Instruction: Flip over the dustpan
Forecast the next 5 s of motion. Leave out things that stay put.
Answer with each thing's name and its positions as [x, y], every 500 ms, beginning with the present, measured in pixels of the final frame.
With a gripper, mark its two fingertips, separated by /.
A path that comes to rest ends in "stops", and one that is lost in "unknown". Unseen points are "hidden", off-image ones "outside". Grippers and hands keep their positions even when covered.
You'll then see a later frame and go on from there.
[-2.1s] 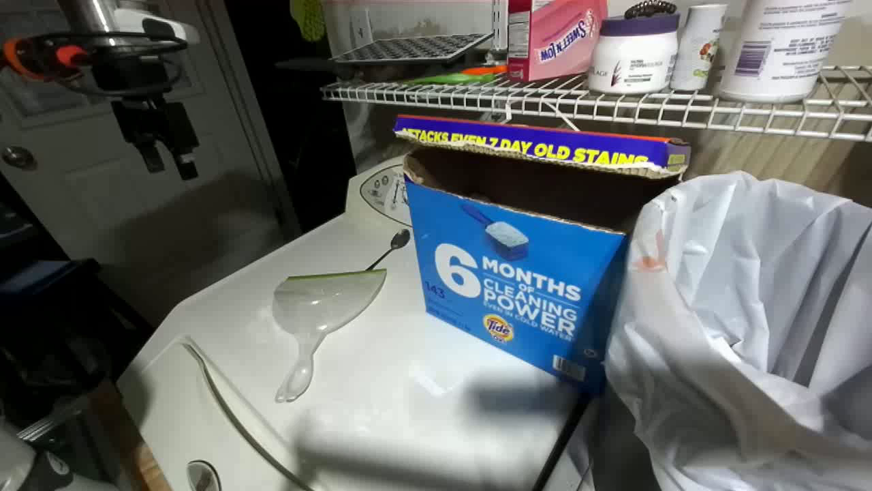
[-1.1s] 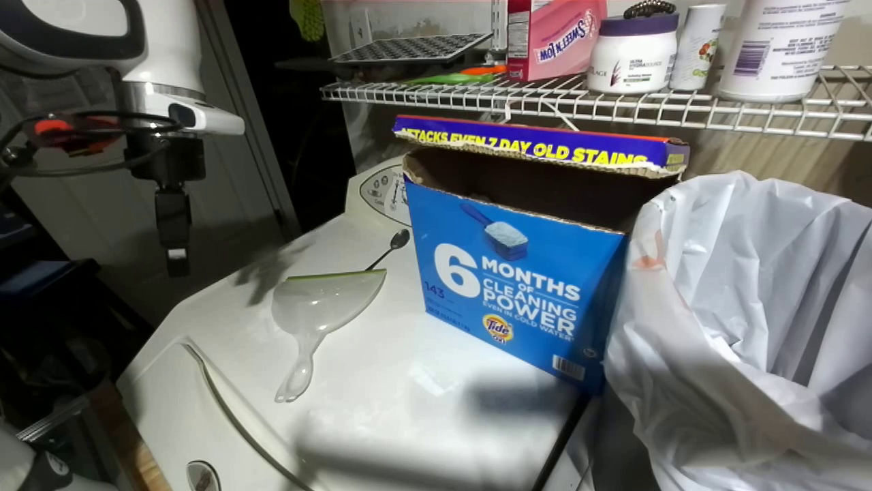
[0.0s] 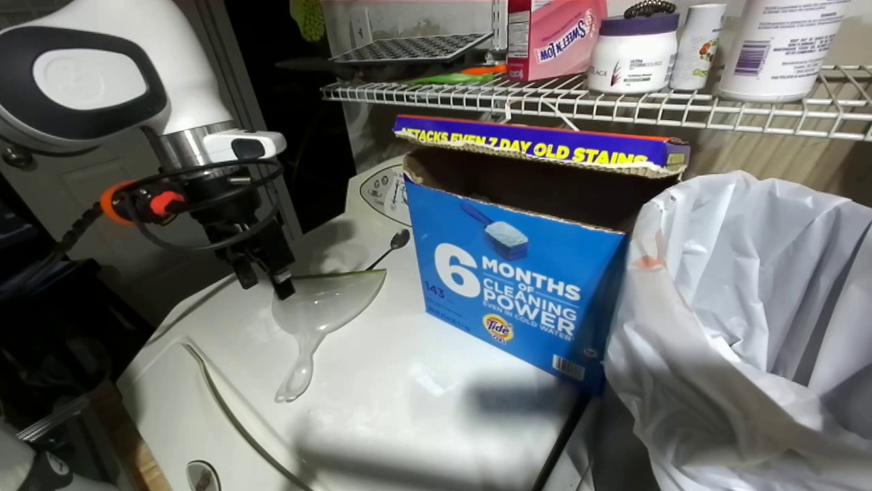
clear plastic dustpan: [323, 314] [323, 314] [323, 314] [323, 314] [323, 314] [323, 314] [322, 312] [315, 302] [289, 289] [251, 274] [225, 258]
gripper: [287, 295]/[254, 286] [304, 321]/[257, 315] [310, 358]/[253, 354] [310, 374]/[253, 370] [309, 385]/[259, 381] [311, 387]/[256, 383] [300, 390]/[270, 387] [296, 375]/[272, 373] [272, 353]/[247, 348] [222, 337]/[197, 327] [168, 319]/[144, 302]

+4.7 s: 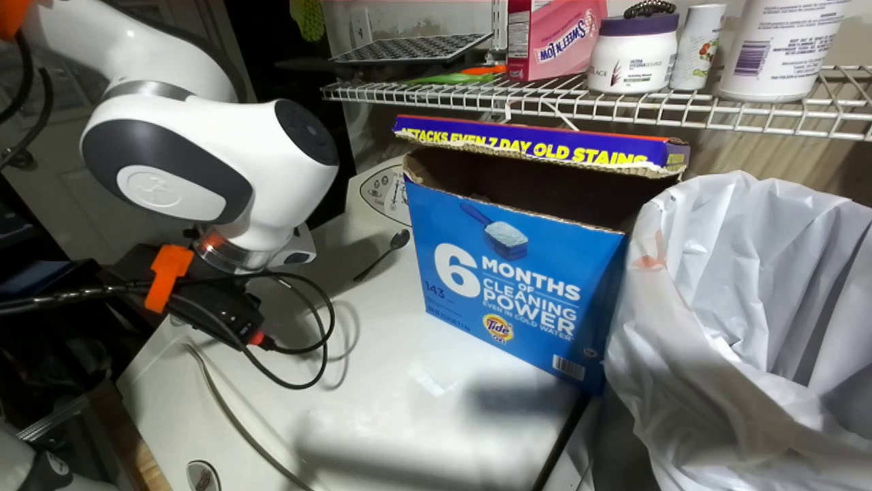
clear plastic dustpan: [234, 266] [216, 252] [212, 245] [218, 241] [228, 241] [250, 250] [270, 256] [284, 263] [292, 271] [295, 279] [298, 288]
gripper: [196, 327]/[171, 313] [151, 309]/[129, 288] [148, 284]/[133, 260] [152, 259]/[142, 232] [147, 253]/[143, 225] [160, 265]/[165, 239] [186, 261]/[197, 236] [197, 254]/[212, 230] [201, 258]/[220, 235] [205, 265]/[227, 243] [209, 274]/[232, 252]

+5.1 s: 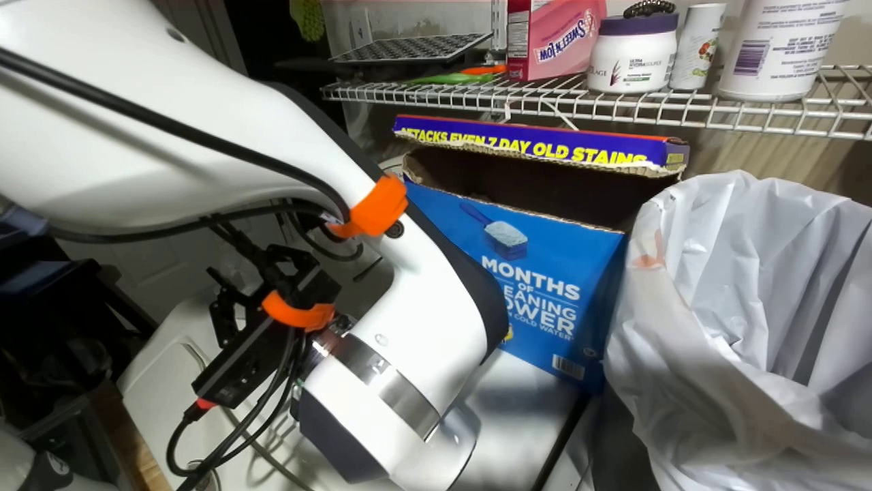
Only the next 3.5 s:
clear plastic dustpan: [298, 288] [292, 294] [285, 301] stops
gripper: [210, 276]/[233, 254] [211, 300]/[255, 259] [197, 296]/[250, 239] [135, 211]/[187, 160] [91, 188]/[137, 150] [37, 176]/[82, 158] [36, 177]/[74, 173] [114, 178]/[137, 166]

